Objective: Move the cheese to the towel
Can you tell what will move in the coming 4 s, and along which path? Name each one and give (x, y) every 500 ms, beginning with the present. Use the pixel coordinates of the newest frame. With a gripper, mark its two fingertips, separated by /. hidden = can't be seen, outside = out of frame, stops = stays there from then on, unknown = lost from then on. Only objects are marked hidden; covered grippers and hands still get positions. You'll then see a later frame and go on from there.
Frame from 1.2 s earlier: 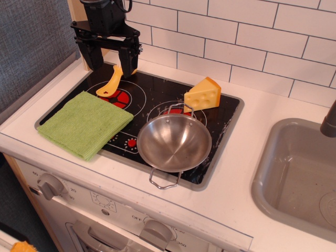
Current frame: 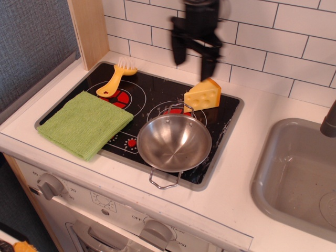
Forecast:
yellow cheese wedge: (203, 96) (203, 96) (201, 94) (173, 94) (132, 95) (91, 96) (84, 99) (86, 104) (88, 106)
black robot gripper: (179, 64)/(205, 80) (192, 80)/(218, 99) (189, 94)/(213, 111) (165, 93)/(186, 107) (123, 94)/(147, 107) (82, 96)/(109, 108) (72, 100)/(100, 111) (69, 104)/(99, 114) (75, 96)/(106, 106)

